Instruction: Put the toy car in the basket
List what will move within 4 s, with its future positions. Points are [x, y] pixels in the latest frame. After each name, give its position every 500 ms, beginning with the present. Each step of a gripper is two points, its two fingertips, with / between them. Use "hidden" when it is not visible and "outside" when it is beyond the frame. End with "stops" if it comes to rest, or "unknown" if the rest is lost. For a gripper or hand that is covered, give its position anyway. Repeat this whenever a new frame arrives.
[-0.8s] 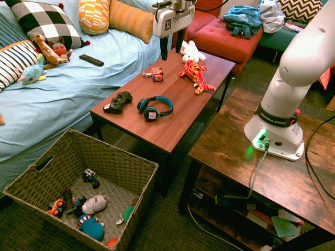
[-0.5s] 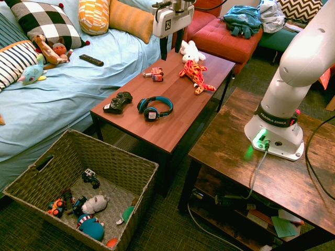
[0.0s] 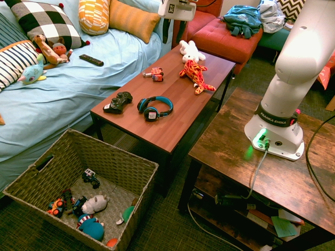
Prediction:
orange toy truck: [154, 74] [154, 74] [154, 74] [153, 72] [151, 62] [145, 43] [120, 60] [110, 133] [114, 185]
robot gripper: [164, 43]/[178, 44] [156, 59]/[170, 58] [149, 73]/[164, 71] [149, 72]/[162, 71] [148, 62]/[158, 61] [140, 43]/[150, 42] [114, 62]/[125, 56] [104, 138]/[117, 125] [94, 157]/[112, 139]

